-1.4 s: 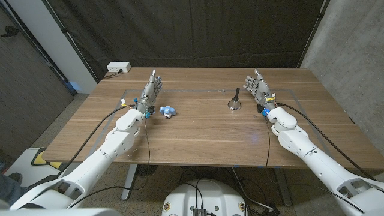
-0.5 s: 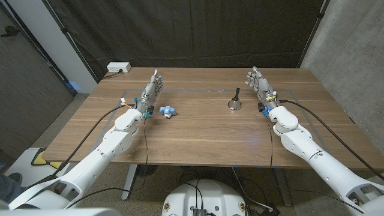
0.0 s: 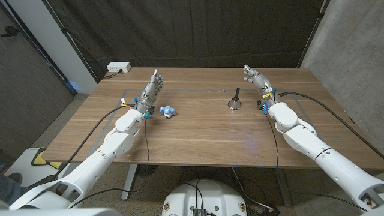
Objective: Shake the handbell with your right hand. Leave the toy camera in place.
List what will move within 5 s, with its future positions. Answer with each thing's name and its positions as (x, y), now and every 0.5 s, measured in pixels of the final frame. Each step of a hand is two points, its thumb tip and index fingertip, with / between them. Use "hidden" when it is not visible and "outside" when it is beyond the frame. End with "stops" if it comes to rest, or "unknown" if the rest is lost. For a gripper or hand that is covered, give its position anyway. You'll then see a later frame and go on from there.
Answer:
right robot hand: (245, 66)/(244, 68) (238, 69)/(240, 66) (230, 73)/(236, 63) (226, 76)/(231, 63) (224, 81)/(228, 66) (224, 88)/(227, 71) (229, 92)/(228, 76) (231, 93)/(228, 79) (234, 95)/(229, 83) (235, 97)/(230, 86) (236, 98)/(231, 90)

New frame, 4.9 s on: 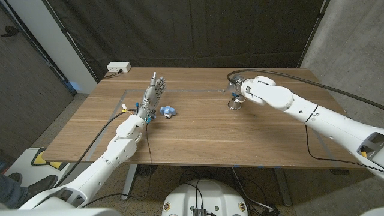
silver handbell with black handle: (235, 101) (235, 102) (236, 102) (236, 102) (234, 103) (233, 103) (230, 101) (230, 98) (230, 93) (232, 82) (240, 72)
right robot hand: (236, 98)/(231, 89) (237, 98)/(232, 91) (237, 98)/(234, 92) (238, 99)/(235, 93) (237, 100)/(235, 94) (236, 101)/(236, 95) (235, 101)/(235, 95) (236, 99)/(236, 94) (236, 95)/(236, 90) (237, 84)/(239, 80) (243, 77)/(245, 72)

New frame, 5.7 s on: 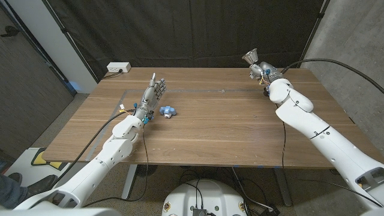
silver handbell with black handle: (252, 59) (265, 56) (278, 61) (265, 55) (252, 49) (239, 50) (238, 55) (250, 58) (258, 56) (260, 51) (242, 52)
left robot hand: (154, 74)/(163, 79) (155, 74)/(163, 79) (157, 73)/(165, 79) (157, 73)/(165, 79) (158, 73)/(166, 79) (159, 73)/(166, 79) (159, 73)/(167, 79) stops
right robot hand: (252, 67)/(255, 64) (262, 62)/(260, 62) (274, 66)/(269, 65) (263, 62)/(261, 60) (252, 57)/(253, 54) (240, 59)/(244, 55) (239, 63)/(242, 59) (247, 63)/(245, 63) (253, 62)/(249, 61) (255, 56)/(249, 56) (239, 59)/(235, 59)

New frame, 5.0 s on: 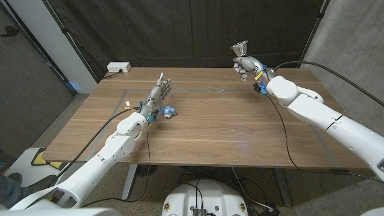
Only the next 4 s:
silver handbell with black handle: (241, 52) (231, 59) (235, 56) (247, 59) (258, 60) (261, 54) (256, 47) (242, 52) (233, 53)
right robot hand: (238, 59)/(235, 59) (233, 67)/(236, 64) (238, 64)/(241, 61) (245, 65)/(242, 65) (254, 65)/(250, 65) (256, 59)/(251, 59) (252, 54)/(249, 53) (242, 61)/(245, 57) (237, 61)/(241, 56)

